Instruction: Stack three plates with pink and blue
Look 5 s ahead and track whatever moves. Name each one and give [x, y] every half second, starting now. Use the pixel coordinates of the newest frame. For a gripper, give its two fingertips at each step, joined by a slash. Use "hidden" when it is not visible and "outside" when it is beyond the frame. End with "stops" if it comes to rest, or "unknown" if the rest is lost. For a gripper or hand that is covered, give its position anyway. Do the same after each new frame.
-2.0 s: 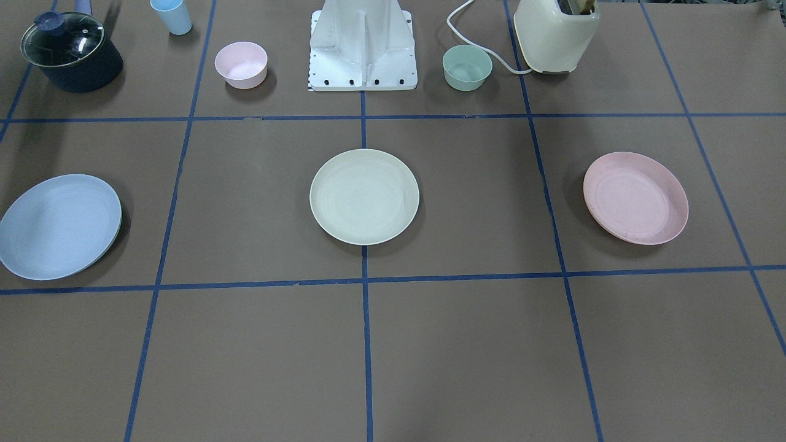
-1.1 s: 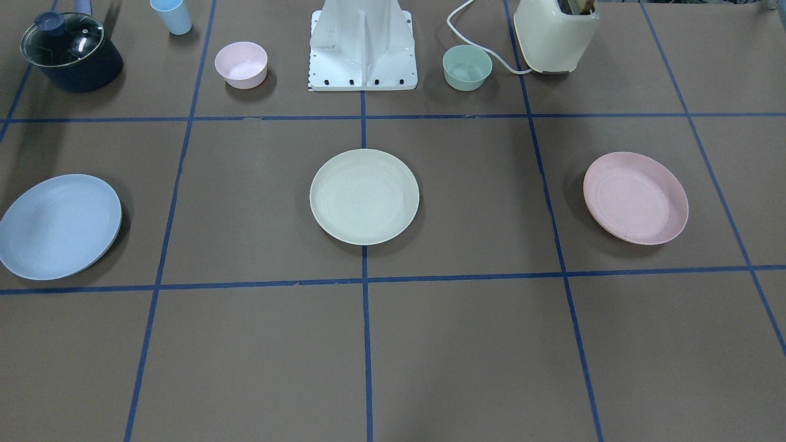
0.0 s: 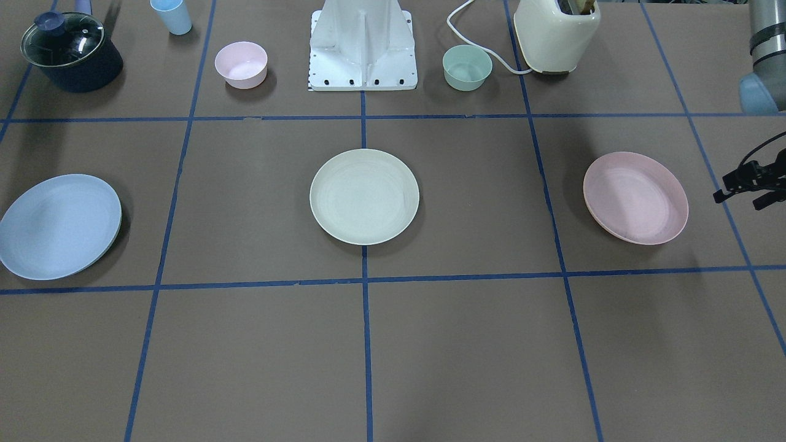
pink plate: [635, 198] [635, 198] [635, 198] [634, 198] [631, 199] [628, 200] [598, 194] [507, 188] [417, 187] [373, 187] [367, 188]
robot's left gripper: [753, 207]/[716, 200] [708, 203]/[674, 196] [700, 201]/[667, 194] [693, 201]/[665, 195] [686, 201]/[667, 197] [674, 200]/[673, 200] [650, 192]/[649, 191] [565, 185]/[564, 184] [462, 182]/[461, 182] [417, 180]/[416, 180] [412, 181]/[411, 181]

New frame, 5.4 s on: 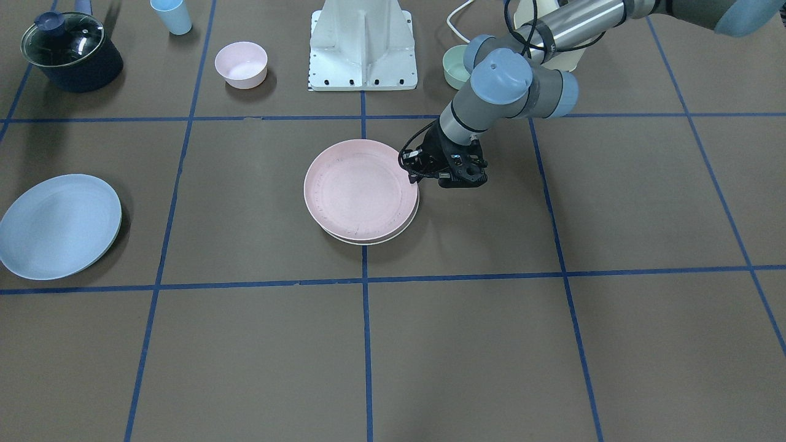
blue plate: [60, 227] [60, 227] [60, 227] [60, 227] [60, 227] [61, 228] [68, 231] [110, 234] [200, 237] [289, 234] [370, 196]
robot's left gripper: [411, 181]/[409, 181] [414, 181]/[405, 181] [416, 178]/[404, 178] [439, 181]/[428, 181] [469, 183]/[457, 182] [478, 185]/[466, 184] [478, 185]/[466, 183] [478, 180]/[466, 179] [490, 177]/[478, 175] [518, 179]/[505, 176] [528, 181]/[515, 178]
robot's right gripper: outside outside outside outside outside [11, 231]/outside [7, 238]/[0, 238] [21, 230]/[19, 230] [82, 239]/[80, 239] [237, 228]/[235, 228] [313, 192]/[311, 192]

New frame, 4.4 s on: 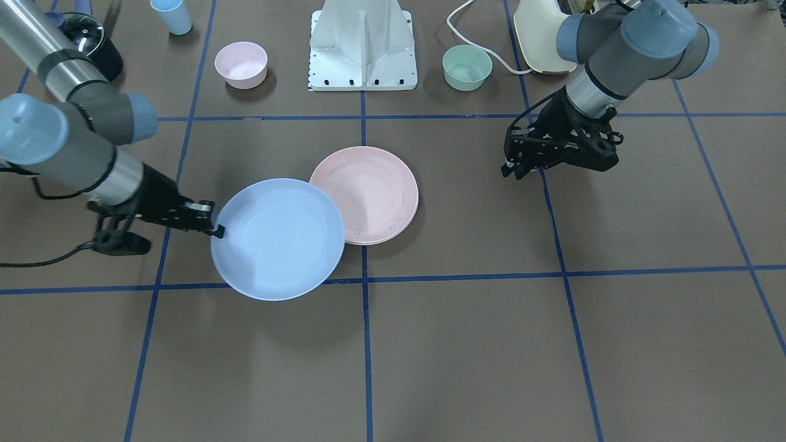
blue plate: [278, 239] [358, 202] [370, 190] [366, 187] [364, 187] stops
robot's left gripper: [514, 178]/[502, 175] [527, 181]/[515, 178] [529, 181]/[515, 178] [528, 181]/[514, 178] [528, 181]/[513, 178] [528, 181]/[513, 178] [533, 183]/[518, 180] [599, 193]/[583, 189] [741, 211]/[721, 206] outside outside
robot's right gripper: [214, 232]/[212, 232] [309, 196]/[307, 196] [316, 182]/[314, 182] [308, 181]/[306, 181] [307, 177]/[305, 177] [314, 174]/[304, 175] [311, 176]/[275, 180] [226, 204]/[189, 205] [103, 224]/[60, 228] outside outside

